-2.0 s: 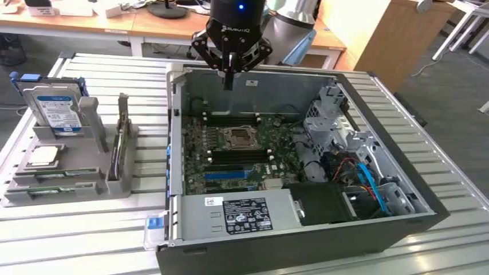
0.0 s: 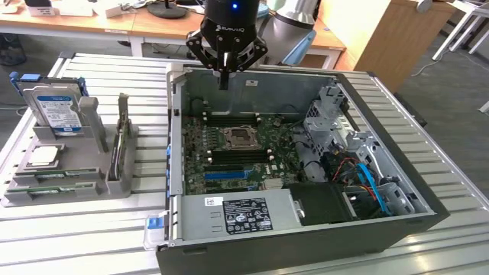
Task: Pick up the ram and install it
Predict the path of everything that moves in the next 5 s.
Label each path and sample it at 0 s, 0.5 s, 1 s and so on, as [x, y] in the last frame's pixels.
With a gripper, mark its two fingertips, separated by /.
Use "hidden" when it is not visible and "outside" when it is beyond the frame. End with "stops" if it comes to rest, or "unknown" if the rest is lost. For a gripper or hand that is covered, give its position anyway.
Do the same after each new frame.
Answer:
black robot gripper: [222, 89]/[225, 89] [217, 89]/[221, 89] [213, 89]/[217, 89] [208, 89]/[212, 89] [203, 89]/[207, 89] [199, 89]/[202, 89] [193, 89]/[197, 89] [188, 89]/[192, 89] [183, 89]/[187, 89] [178, 89]/[182, 89] [172, 89]/[177, 89]

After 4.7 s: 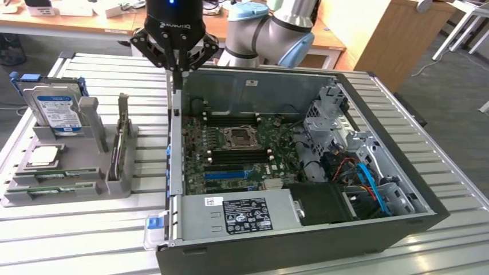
black robot gripper: [176, 89]/[180, 89] [170, 89]/[174, 89] [164, 89]/[168, 89] [157, 88]/[162, 88] [151, 88]/[155, 88] [143, 88]/[147, 88] [136, 88]/[140, 88] [128, 88]/[133, 88] [121, 87]/[125, 87] [113, 87]/[117, 87] [105, 87]/[109, 87]

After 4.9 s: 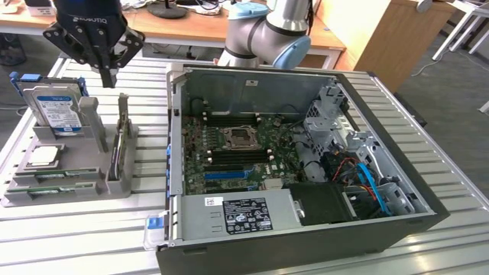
black robot gripper: [106, 87]/[111, 87] [99, 87]/[103, 87] [91, 87]/[95, 87] [82, 87]/[87, 87] [74, 87]/[79, 87] [67, 87]/[72, 87] [60, 87]/[64, 87] [52, 87]/[57, 87] [45, 87]/[50, 87] [38, 87]/[43, 87] [33, 87]/[38, 87]

